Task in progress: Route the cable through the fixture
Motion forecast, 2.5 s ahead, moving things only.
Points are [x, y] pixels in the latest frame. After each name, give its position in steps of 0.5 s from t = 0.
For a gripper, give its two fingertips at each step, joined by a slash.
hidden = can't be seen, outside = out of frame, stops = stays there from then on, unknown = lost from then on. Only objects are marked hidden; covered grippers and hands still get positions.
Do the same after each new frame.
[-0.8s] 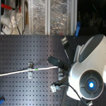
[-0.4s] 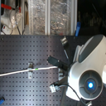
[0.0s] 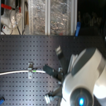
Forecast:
white cable: [50, 73] [51, 75] [50, 72] [48, 72] [46, 72] [44, 73]
robot's right gripper: [66, 75]/[67, 74] [66, 80]/[66, 79] [61, 77]/[61, 75] [59, 77]/[59, 76] [55, 74]/[55, 73] [54, 76]/[54, 75]

